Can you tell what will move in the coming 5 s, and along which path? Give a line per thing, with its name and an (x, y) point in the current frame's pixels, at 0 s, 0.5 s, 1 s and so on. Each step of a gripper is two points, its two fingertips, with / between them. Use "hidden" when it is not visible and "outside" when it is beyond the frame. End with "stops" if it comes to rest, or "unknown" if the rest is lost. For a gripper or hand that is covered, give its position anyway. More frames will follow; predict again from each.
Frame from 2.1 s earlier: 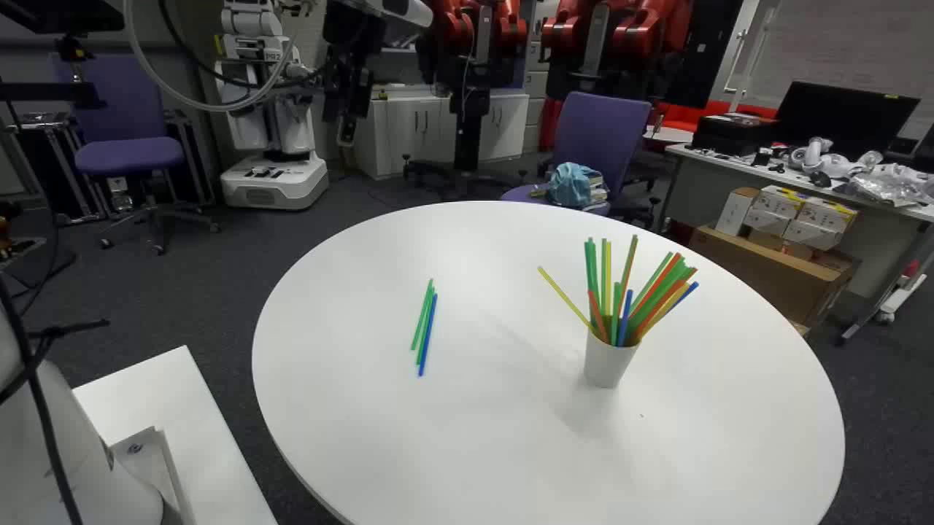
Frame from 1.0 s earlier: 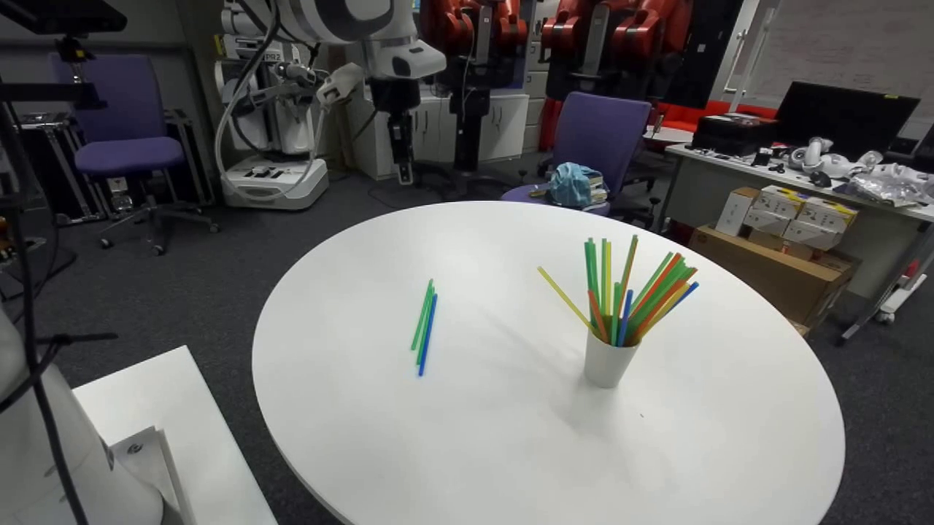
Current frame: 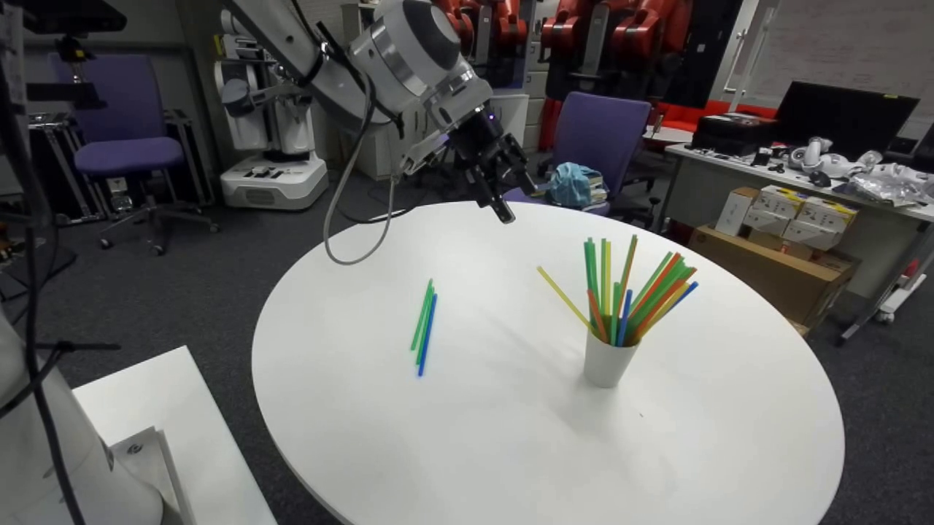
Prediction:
yellow straw: (576, 309) (576, 309) (576, 309) (576, 309) (576, 309) (576, 309) (576, 309) (578, 311) (574, 299) (560, 271) (515, 247)
gripper: (512, 220)/(531, 194) (512, 229)/(539, 203) (505, 245)/(532, 220) (504, 274)/(531, 250) (512, 286)/(539, 262) (520, 291)/(545, 264) (534, 295)/(558, 268) (548, 295)/(560, 281) (555, 261)/(556, 260) (533, 229)/(534, 228) (494, 193)/(494, 192)

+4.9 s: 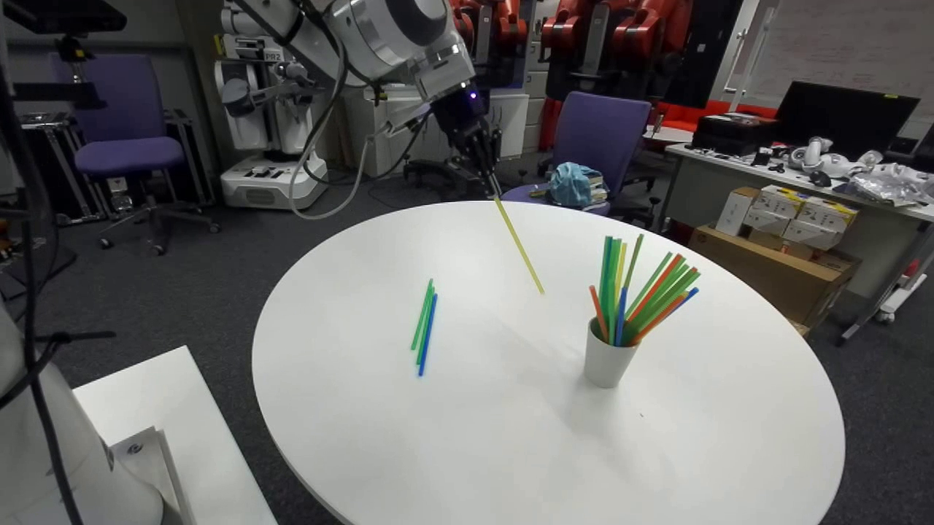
yellow straw: (518, 244) (497, 270) (473, 301) (452, 319) (446, 330) (439, 346) stops
gripper: (497, 197)/(498, 196) (475, 216)/(475, 215) (456, 265)/(457, 265) (444, 272)/(444, 272) (445, 271)/(452, 274) (449, 262)/(463, 265) (491, 245)/(507, 240) (537, 248)/(562, 233) (559, 258)/(590, 236) (564, 258)/(599, 233) (559, 282)/(591, 255)

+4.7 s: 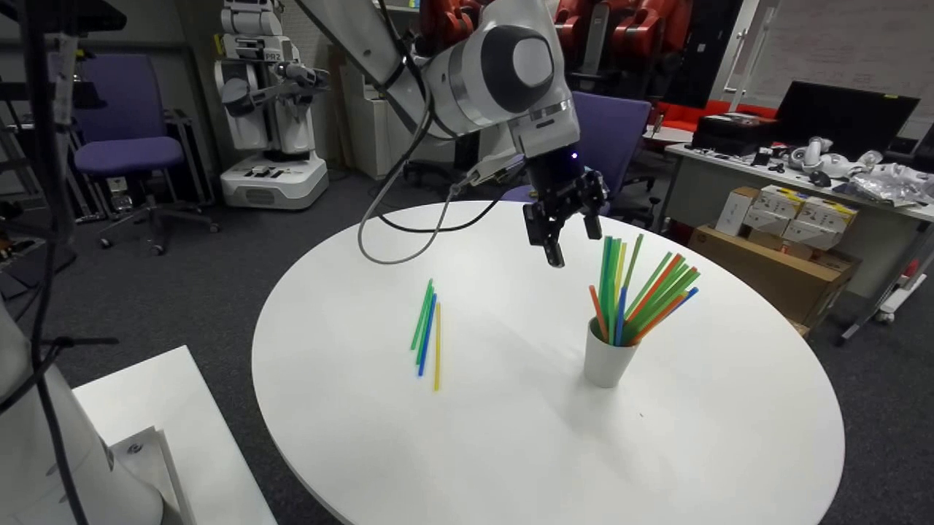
orange straw: (603, 328) (603, 328) (602, 328) (601, 323) (587, 299) (561, 260) (534, 222) (503, 278) (474, 338) (451, 326) (436, 338)
gripper: (563, 266)/(596, 239) (563, 296)/(593, 267) (577, 311)/(597, 288) (587, 305)/(591, 300) (593, 241)/(593, 240) (569, 172)/(569, 172) (520, 165)/(520, 165) (481, 225)/(481, 225) (469, 270)/(469, 270) (462, 263)/(462, 263) (445, 265)/(448, 263)

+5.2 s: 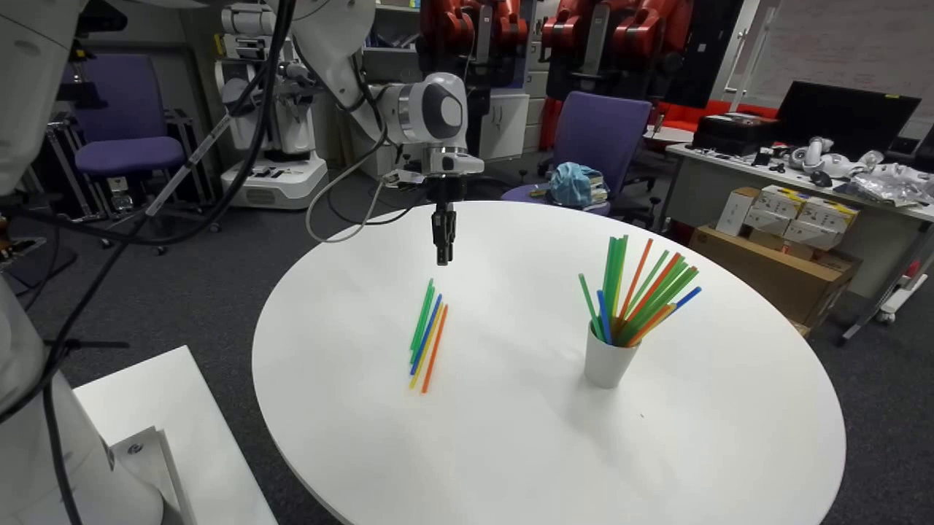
orange straw: (435, 349) (465, 353) stops
green straw: (595, 321) (595, 321) (595, 321) (595, 321) (595, 321) (595, 321) (595, 321) (593, 315) (579, 242) (538, 210) (526, 252)
gripper: (445, 265)/(449, 261) (445, 261)/(455, 252) (480, 253)/(497, 239) (540, 259)/(569, 241) (579, 270)/(622, 248) (563, 285)/(612, 265) (565, 298)/(595, 287) (584, 286)/(585, 286) (586, 208)/(586, 207) (547, 165)/(547, 165) (529, 189)/(529, 189)

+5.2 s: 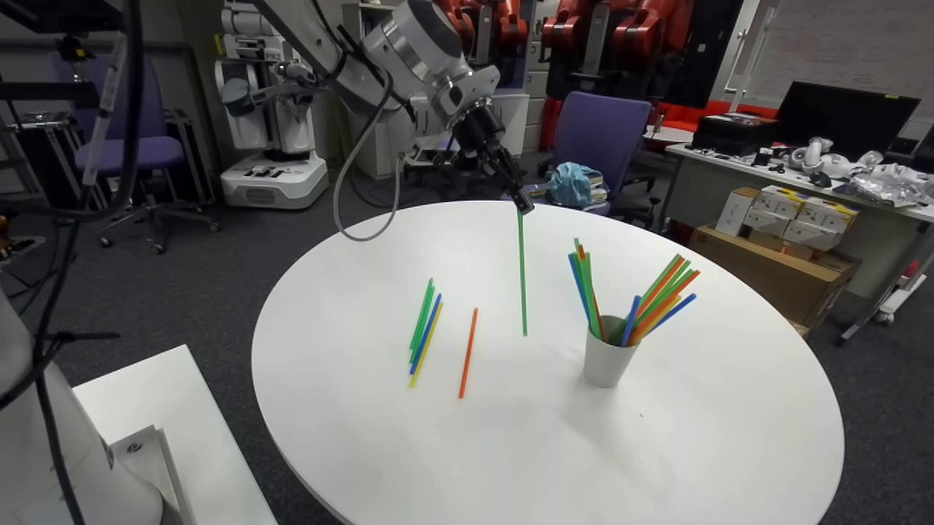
green straw: (522, 270) (522, 309) (502, 339) (482, 360) (478, 373) (481, 377) stops
gripper: (531, 211)/(531, 211) (529, 248)/(529, 248) (508, 271)/(508, 271) (486, 288)/(487, 289) (478, 282)/(482, 283) (492, 285)/(507, 279) (488, 293)/(520, 284) (470, 279)/(515, 271) (468, 266)/(515, 258) (479, 252)/(524, 240) (475, 272)/(522, 266)

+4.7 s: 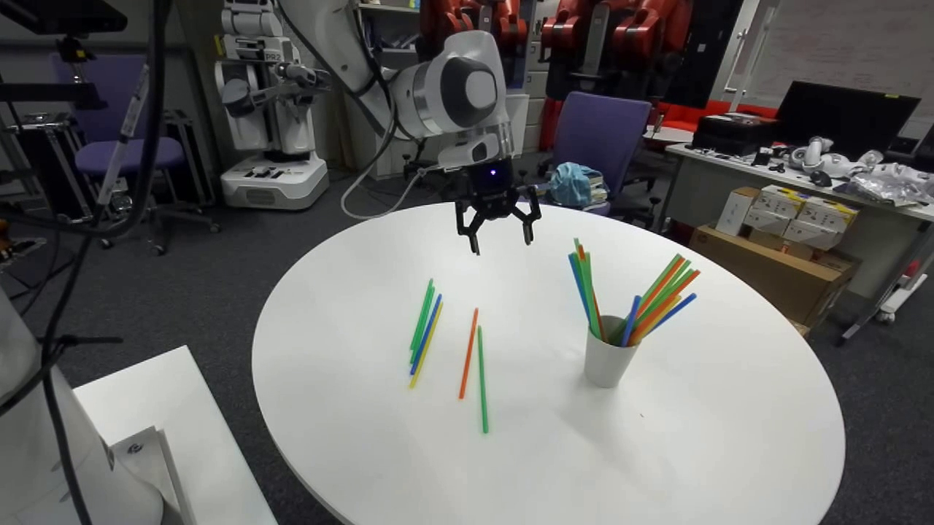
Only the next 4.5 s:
gripper: (481, 254)/(527, 243) (483, 287)/(533, 283) (451, 316)/(500, 316) (435, 314)/(483, 318) (445, 318)/(491, 323) (445, 340)/(486, 351) (435, 345)/(475, 359) (438, 347)/(480, 360) (445, 336)/(488, 346) (443, 348)/(486, 358)

